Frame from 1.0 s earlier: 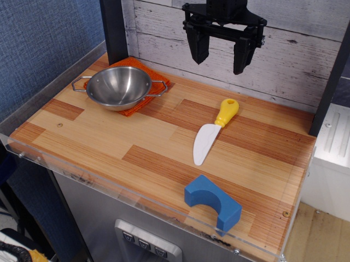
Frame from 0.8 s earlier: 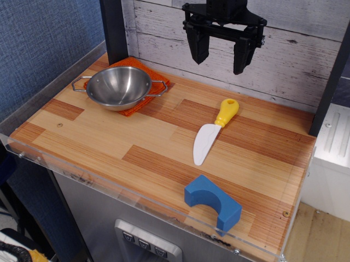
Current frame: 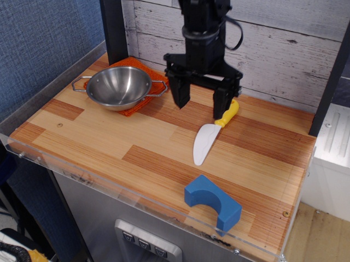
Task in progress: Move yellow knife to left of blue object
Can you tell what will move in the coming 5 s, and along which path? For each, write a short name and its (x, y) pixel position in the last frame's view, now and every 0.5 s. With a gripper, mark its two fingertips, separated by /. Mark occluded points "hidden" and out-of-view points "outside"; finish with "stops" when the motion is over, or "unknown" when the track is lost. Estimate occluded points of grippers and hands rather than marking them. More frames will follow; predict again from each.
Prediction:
yellow-handled toy knife: (215, 130) (215, 130) (215, 130) (215, 130) (214, 132) (213, 138) (209, 127) (154, 116) (112, 112) (117, 118) (120, 139)
black robot gripper: (181, 108)/(218, 118) (189, 107)/(226, 117) (205, 108)/(241, 116) (211, 115)/(237, 122) (215, 121)/(235, 127) (213, 127)/(234, 132) (203, 114)/(229, 116) (141, 103)/(169, 99) (85, 102)/(112, 89) (87, 113)/(107, 98) (92, 136)/(109, 121)

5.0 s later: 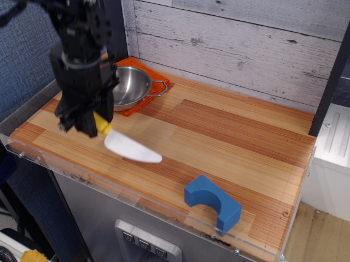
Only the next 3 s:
yellow-handled toy knife: (120, 139) (122, 156) (124, 159) stops
black robot gripper: (92, 136)/(109, 121) (97, 155)/(115, 137) (101, 161)/(123, 136) (100, 160)/(125, 132) (95, 141)/(123, 110) (91, 122)/(123, 90) (86, 103)/(122, 70)

